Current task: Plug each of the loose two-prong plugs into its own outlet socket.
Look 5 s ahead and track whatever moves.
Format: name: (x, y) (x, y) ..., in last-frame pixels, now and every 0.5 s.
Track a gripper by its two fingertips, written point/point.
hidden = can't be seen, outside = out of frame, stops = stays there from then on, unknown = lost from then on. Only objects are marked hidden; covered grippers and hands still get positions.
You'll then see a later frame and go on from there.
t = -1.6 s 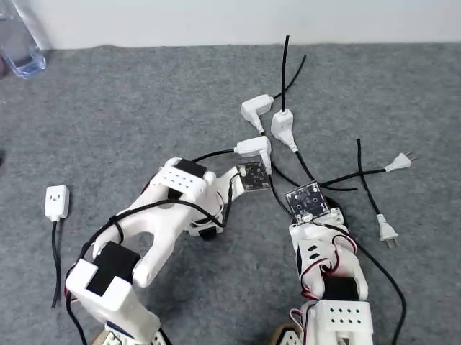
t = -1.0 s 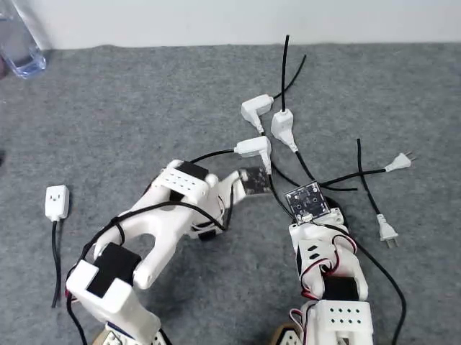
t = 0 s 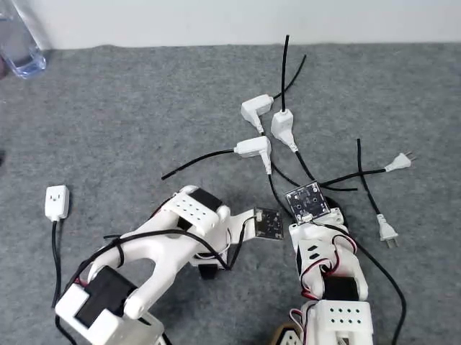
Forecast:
left gripper: (210, 243)/(208, 277) (207, 224)/(209, 255) (206, 192)/(221, 213) (145, 183)/(177, 192) (114, 205)/(141, 208) (113, 210)/(137, 213) (117, 210)/(141, 213) (121, 210)/(144, 213) stops
right gripper: (305, 203)/(324, 196) (305, 203)/(324, 196) (311, 204)/(331, 198) (360, 202)/(384, 201) (388, 194)/(439, 194) (387, 201)/(435, 200) (380, 212)/(418, 210) (373, 224)/(400, 219) (372, 226)/(394, 224) (371, 228)/(389, 228) (350, 220)/(366, 224)

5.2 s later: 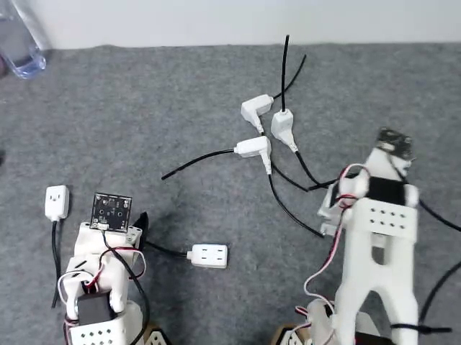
right gripper: (337, 214)/(353, 220) (311, 227)/(328, 234) (310, 227)/(329, 234) (319, 218)/(347, 216) (348, 228)/(370, 214) (354, 245)/(365, 224) (345, 259)/(348, 234) (326, 272)/(321, 243) (333, 280)/(330, 252) (315, 264)/(310, 239) (303, 264)/(297, 239)

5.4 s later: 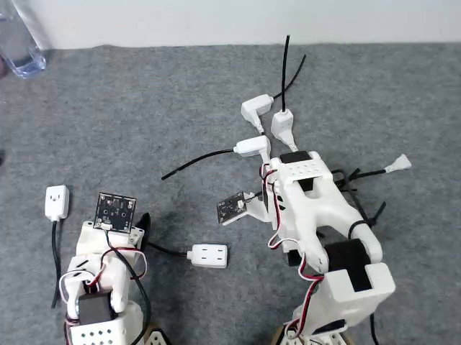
white two-prong plug with black cord: hidden hidden (290, 235) (295, 237) (300, 240) (303, 238) (308, 238) hidden hidden hidden hidden
white two-prong plug with black cord: (399, 164) (399, 164) (399, 164) (399, 164) (399, 164) (399, 163) (399, 163) (397, 166) (403, 174) stops
joined white socket and plug: (255, 149) (255, 149) (255, 149) (258, 156) stops
right gripper: (294, 265)/(287, 239) (298, 252)/(289, 229) (302, 239)/(291, 218) (305, 247)/(289, 228) (308, 252)/(289, 236) (309, 252)/(291, 236) (311, 250)/(299, 235) (293, 248)/(287, 233) (270, 235)/(272, 221) (264, 239)/(266, 222) (269, 234)/(273, 216)

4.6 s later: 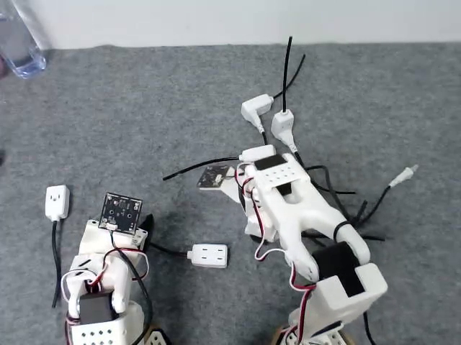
right gripper: (264, 241)/(266, 224) (270, 233)/(275, 214) (277, 224)/(285, 204) (282, 216)/(297, 201) (282, 215)/(298, 201) (281, 216)/(297, 200) (281, 216)/(296, 200) (278, 224)/(288, 204) (274, 233)/(279, 210) (272, 243)/(270, 218) (272, 244)/(270, 220)

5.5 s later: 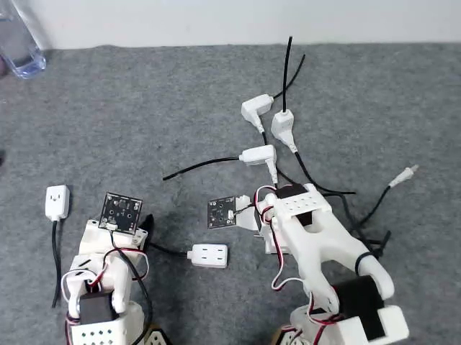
left gripper: (130, 209)/(151, 214) (130, 209)/(151, 214) (130, 209)/(151, 214) (130, 209)/(151, 214) (130, 209)/(151, 214) (122, 204)/(150, 205) (117, 198)/(153, 193) (154, 199)/(178, 192) (192, 199)/(202, 191) (215, 199)/(218, 190) (219, 197)/(222, 190)
right gripper: (272, 244)/(269, 221) (272, 242)/(270, 223) (272, 240)/(270, 225) (270, 237)/(270, 222) (269, 233)/(269, 218) (254, 225)/(259, 211) (237, 221)/(244, 207) (233, 218)/(241, 204) (230, 215)/(237, 201) (226, 209)/(234, 195) (223, 202)/(231, 187)

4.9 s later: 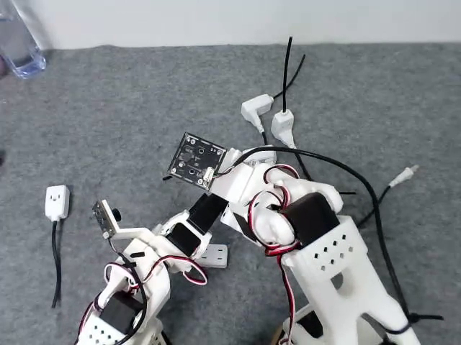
left gripper: (218, 197)/(222, 190) (220, 196)/(223, 190) (219, 194)/(222, 189) (216, 195)/(219, 189) (200, 195)/(203, 187) (167, 193)/(169, 185) (134, 192)/(135, 184) (105, 191)/(106, 184) (97, 192)/(96, 185) stops
right gripper: (223, 202)/(230, 187) (223, 201)/(231, 186) (227, 205)/(235, 190) (227, 207)/(235, 192) (224, 211)/(231, 196) (222, 223)/(225, 209) (219, 235)/(219, 221) (217, 247)/(214, 233) (217, 253)/(213, 239) (215, 255)/(211, 241) (213, 256)/(210, 242)

